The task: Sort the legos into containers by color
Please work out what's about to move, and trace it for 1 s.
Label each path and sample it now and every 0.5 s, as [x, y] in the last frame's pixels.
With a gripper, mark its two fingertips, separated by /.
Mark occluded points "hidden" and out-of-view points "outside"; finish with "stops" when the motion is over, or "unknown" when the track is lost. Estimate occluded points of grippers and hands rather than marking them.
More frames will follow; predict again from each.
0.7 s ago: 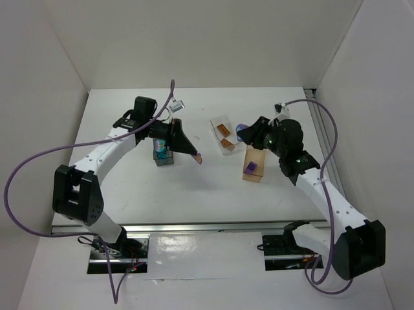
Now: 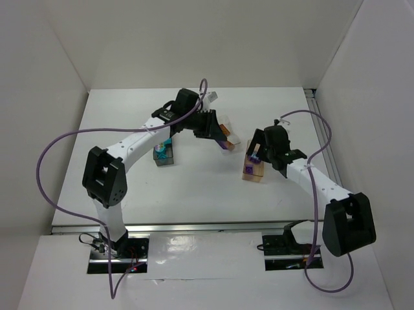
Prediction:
flat purple lego: [221, 143] [251, 149] [255, 163]
robot's left gripper: [220, 139]/[224, 139] [248, 143]/[253, 144] [237, 142]/[254, 145]
robot's right gripper: [251, 149]/[270, 156] [286, 143]/[305, 158] [289, 148]/[308, 164]

